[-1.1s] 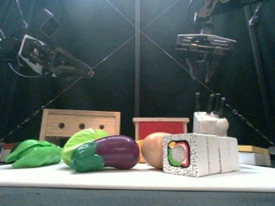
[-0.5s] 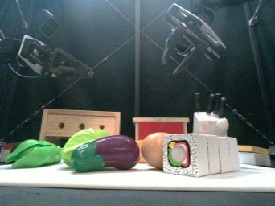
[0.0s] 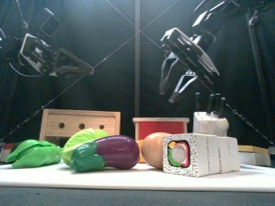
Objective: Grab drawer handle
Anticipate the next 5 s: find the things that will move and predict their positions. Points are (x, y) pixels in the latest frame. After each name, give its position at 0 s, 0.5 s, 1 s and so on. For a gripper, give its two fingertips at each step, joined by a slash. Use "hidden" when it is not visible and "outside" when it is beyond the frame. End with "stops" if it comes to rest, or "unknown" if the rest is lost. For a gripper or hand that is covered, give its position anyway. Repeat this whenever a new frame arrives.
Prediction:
robot's left gripper: (94, 70)/(91, 66) (108, 58)/(109, 52) (123, 84)/(131, 76) (140, 114)/(149, 107) (146, 126)/(156, 119) (145, 129)/(155, 121) stops
robot's right gripper: (159, 85)/(175, 100) (161, 122)/(178, 130) (160, 119)/(177, 124) (153, 118)/(171, 123) (154, 125)/(173, 128) (154, 128)/(173, 131) (149, 132)/(169, 135) (152, 137)/(172, 139) (149, 134)/(173, 136) (151, 143)/(173, 143) (148, 142)/(170, 143)

